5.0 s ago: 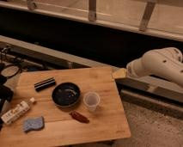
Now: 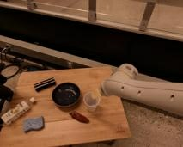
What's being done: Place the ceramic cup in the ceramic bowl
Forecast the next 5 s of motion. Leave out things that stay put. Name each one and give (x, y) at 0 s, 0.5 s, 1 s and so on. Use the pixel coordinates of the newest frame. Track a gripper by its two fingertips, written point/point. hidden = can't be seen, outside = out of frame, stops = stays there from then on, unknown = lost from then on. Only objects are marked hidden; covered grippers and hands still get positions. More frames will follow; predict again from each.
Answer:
robot's right gripper: (92, 96)/(110, 86) (91, 98)/(109, 87) (92, 98)/(106, 90) (97, 96)/(101, 94) (94, 90)/(97, 87) (88, 86)/(91, 83) (80, 88)/(83, 85) (76, 91)/(84, 83) (77, 92)/(94, 82) (74, 90)/(81, 85) (71, 92)/(85, 83)

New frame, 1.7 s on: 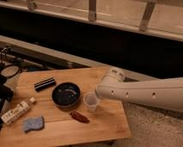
robot's right gripper: (97, 95)/(100, 93) (92, 88)/(95, 86) (87, 86)/(90, 83) (78, 88)/(82, 85) (77, 92)/(89, 82) (78, 92)/(92, 84) (71, 90)/(79, 84) (75, 94)/(92, 85) (84, 97)/(101, 89) (88, 97)/(106, 93) (98, 103)/(116, 101)

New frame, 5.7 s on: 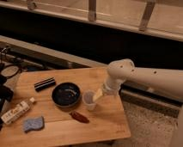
translucent white cup: (90, 100) (90, 100) (90, 100) (90, 99) (87, 96) (81, 94) (74, 92) (70, 93) (69, 95) (68, 96) (68, 96)
robot's right gripper: (94, 101)/(112, 98) (92, 101)/(110, 97) (87, 100)/(102, 97) (92, 99)/(97, 98) (92, 93)/(94, 93) (86, 91)/(88, 90) (80, 88)/(82, 87) (75, 90)/(77, 89) (73, 92)/(75, 90) (72, 94)/(74, 93) (72, 96)/(74, 94)

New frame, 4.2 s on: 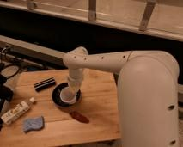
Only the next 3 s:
translucent white cup: (68, 96) (68, 96) (68, 97) (67, 97) (67, 99) (67, 101) (67, 102)
robot's right gripper: (73, 93)/(75, 92) (73, 95)/(74, 93) (72, 96)/(74, 94) (66, 99)/(77, 91) (63, 101)/(78, 89) (61, 102)/(78, 87) (60, 97)/(78, 82)

